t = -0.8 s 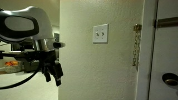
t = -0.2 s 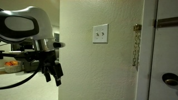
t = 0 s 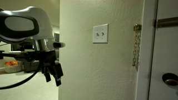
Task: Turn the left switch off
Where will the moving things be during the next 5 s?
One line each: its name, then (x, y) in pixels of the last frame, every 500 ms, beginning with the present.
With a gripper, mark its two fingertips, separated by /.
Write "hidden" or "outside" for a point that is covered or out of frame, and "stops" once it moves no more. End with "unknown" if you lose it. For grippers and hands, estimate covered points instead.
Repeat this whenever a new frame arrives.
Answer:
black robot gripper: (49, 81)/(59, 85) (49, 81)/(59, 85) (50, 80)/(60, 84) (59, 71)/(69, 74) (69, 63)/(77, 64) (79, 55)/(84, 55) (88, 46)/(90, 45) (90, 37)/(93, 36) (90, 32)/(95, 30) (91, 31)/(96, 29) (93, 32)/(96, 31)

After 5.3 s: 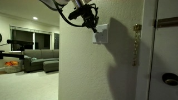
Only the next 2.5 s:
black robot gripper: (95, 32)/(96, 32) (94, 35)/(96, 35) (91, 43)/(93, 42) (86, 50)/(91, 50) (78, 58)/(88, 58) (74, 64)/(86, 65)

